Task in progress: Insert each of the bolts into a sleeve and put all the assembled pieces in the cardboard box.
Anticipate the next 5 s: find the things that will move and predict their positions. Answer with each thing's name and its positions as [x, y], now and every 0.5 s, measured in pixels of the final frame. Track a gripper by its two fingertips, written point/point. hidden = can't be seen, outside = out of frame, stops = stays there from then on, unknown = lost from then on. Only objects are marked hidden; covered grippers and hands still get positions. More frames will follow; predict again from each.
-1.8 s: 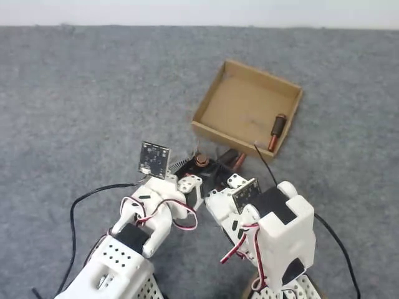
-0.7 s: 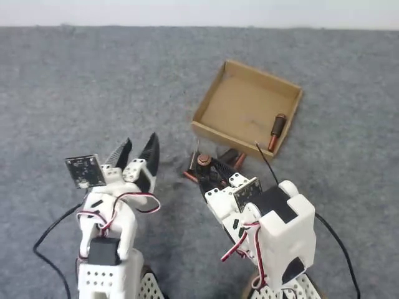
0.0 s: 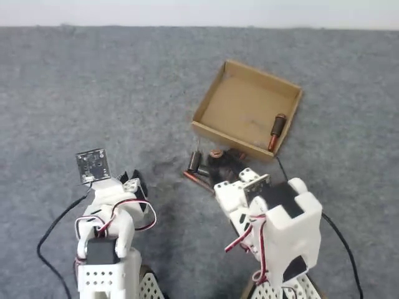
copper flange bolt: [218, 160] [266, 111] hidden hidden hidden [269, 125] [268, 124] [266, 126] hidden hidden hidden
black cylindrical sleeve: [217, 160] [265, 112] hidden hidden hidden hidden [269, 118] [267, 120] hidden hidden hidden
left gripper: [126, 171]/[136, 169] [117, 173]/[120, 173] stops
right gripper: [209, 159]/[224, 153] [257, 108]/[273, 108] [258, 99]/[273, 99] [259, 91]/[274, 91] [261, 89]/[274, 88] [263, 111]/[276, 111] [263, 117]/[276, 117] [261, 118]/[278, 118] [248, 129]/[264, 127] [230, 142]/[246, 137] [213, 154]/[228, 147]

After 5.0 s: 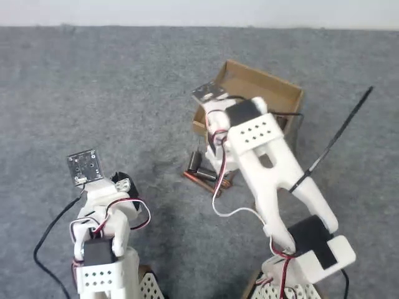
left gripper: [117, 173]/[120, 173] [117, 173]/[120, 173] [117, 173]/[120, 173] [117, 173]/[120, 173] [117, 173]/[120, 173] [117, 173]/[120, 173] [117, 173]/[120, 173] [115, 172]/[123, 171] [113, 172]/[127, 168] [109, 167]/[124, 163] [104, 154]/[109, 153]
right gripper: [213, 154]/[228, 147] [207, 168]/[220, 157] [202, 179]/[213, 165] [203, 180]/[211, 166] [209, 177]/[215, 168] [234, 174]/[242, 168] [258, 171]/[269, 168] [279, 175]/[291, 174] [298, 183]/[309, 184] [309, 188]/[320, 191] [309, 188]/[320, 191]

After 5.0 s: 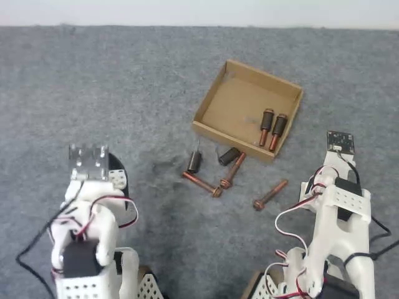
left gripper: [104, 154]/[109, 153] [140, 161]/[144, 165] [170, 180]/[171, 189] [185, 188]/[184, 200] [196, 177]/[194, 192] [202, 177]/[199, 192] [206, 178]/[203, 192] [208, 183]/[204, 189] [202, 180]/[202, 188] [167, 173]/[170, 177] [132, 166]/[137, 167]

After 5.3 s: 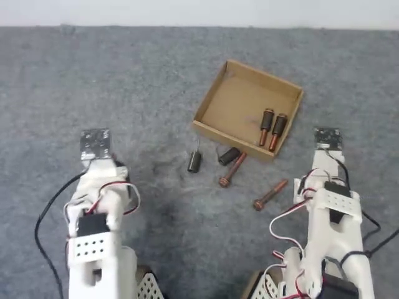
black cylindrical sleeve: hidden hidden hidden [302, 108] [261, 130] [220, 151] [196, 165] stops
copper flange bolt: [115, 168] [110, 171] [105, 173] [102, 174] [102, 174] [102, 174] [102, 174] [98, 164] [117, 139] [162, 121] [183, 121]
left gripper: [110, 162]/[118, 161] [104, 164]/[111, 163] [98, 167]/[105, 165] [94, 168]/[101, 166] [94, 168]/[101, 166] [94, 168]/[101, 166] [94, 168]/[101, 166] [89, 158]/[97, 155] [106, 133]/[115, 128] [151, 116]/[162, 112] [174, 113]/[186, 111]
right gripper: [304, 182]/[316, 183] [307, 148]/[320, 149] [309, 115]/[324, 116] [294, 104]/[309, 103] [253, 128]/[267, 123] [212, 152]/[224, 144] [188, 167]/[200, 157] stops

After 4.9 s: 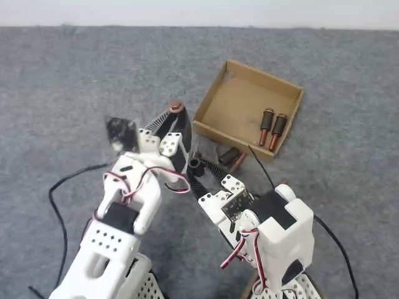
black cylindrical sleeve: [196, 166] [198, 166] [201, 165] [204, 165] [209, 163] stops
copper flange bolt: [181, 119] [191, 128] [193, 133] [196, 139] [199, 145] [204, 155] [204, 156] [204, 159] [204, 161] [208, 161] [208, 162]
left gripper: [172, 111]/[184, 108] [184, 121]/[196, 120] [186, 126]/[198, 125] [188, 131]/[199, 131] [191, 136]/[204, 135] [195, 147]/[208, 148] [195, 148]/[208, 149] [194, 151]/[208, 152] [195, 153]/[209, 155] [198, 152]/[217, 158] [195, 151]/[221, 158]
right gripper: [188, 168]/[201, 159] [190, 167]/[203, 158] [193, 166]/[206, 157] [196, 165]/[209, 157] [201, 163]/[214, 155] stops

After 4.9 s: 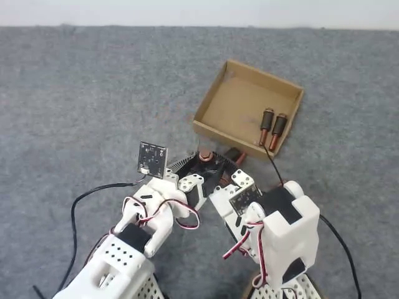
black cylindrical sleeve: [208, 161] [208, 161] [208, 160] [211, 159] [226, 141] [239, 112] [250, 77] hidden hidden hidden [262, 111]
copper flange bolt: [208, 162] [209, 162] [208, 161] [211, 159] [226, 141] [240, 112] [251, 77] [255, 95] [259, 113] [263, 116] [262, 116]
left gripper: [197, 153]/[223, 161] [185, 142]/[213, 144] [165, 129]/[185, 128] [140, 134]/[146, 133] [135, 155]/[139, 155] [134, 164]/[138, 164] [131, 164]/[134, 164] stops
right gripper: [201, 160]/[214, 153] [201, 162]/[214, 153] [200, 162]/[214, 152] [203, 159]/[217, 151] [218, 139]/[234, 134] [231, 108]/[248, 105] [242, 73]/[259, 71] [248, 89]/[264, 88] [253, 106]/[268, 105] [257, 110]/[271, 111] [258, 109]/[274, 110]

